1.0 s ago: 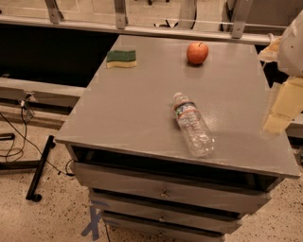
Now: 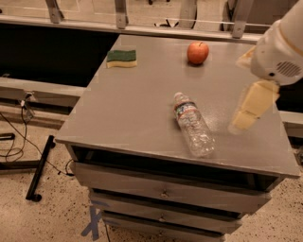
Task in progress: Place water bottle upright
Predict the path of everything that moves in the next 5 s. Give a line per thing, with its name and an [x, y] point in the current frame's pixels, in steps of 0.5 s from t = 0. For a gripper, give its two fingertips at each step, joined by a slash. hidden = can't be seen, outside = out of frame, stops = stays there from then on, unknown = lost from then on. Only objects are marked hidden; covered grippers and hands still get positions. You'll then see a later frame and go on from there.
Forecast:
clear plastic water bottle: [193, 126] [193, 126] [193, 126] [193, 126] [193, 126] [193, 126] [193, 126] [187, 118] [180, 102] [179, 80] [178, 58]
robot gripper with yellow fingers: [234, 130]/[239, 63] [201, 117]/[220, 62] [169, 104]/[201, 61] [159, 106]/[204, 68] [160, 114]/[210, 82] [164, 120]/[210, 95] [173, 120]/[197, 107] [168, 112]/[189, 99] [161, 93]/[179, 82] [161, 69]/[176, 60] [162, 46]/[173, 37]

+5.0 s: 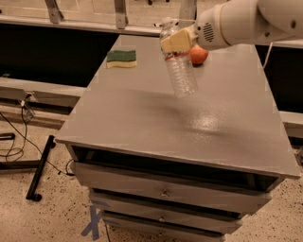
clear plastic water bottle: [178, 58] [179, 63] [182, 65] [184, 64] [182, 65] [178, 66] [175, 74] [173, 83] [172, 88] [175, 88] [178, 88]
robot gripper with yellow fingers: [162, 46]/[173, 37] [167, 51]/[178, 42] [172, 53]/[183, 43] [175, 54]/[187, 43] [175, 57]/[188, 44] [171, 62]/[187, 45] [167, 73]/[183, 52] [165, 81]/[180, 59] [164, 86]/[180, 65] [165, 88]/[184, 66] [162, 104]/[192, 59]

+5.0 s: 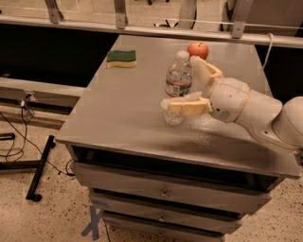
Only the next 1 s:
robot gripper with yellow fingers: [162, 104]/[192, 59] [176, 112]/[211, 56] [206, 106]/[240, 51]

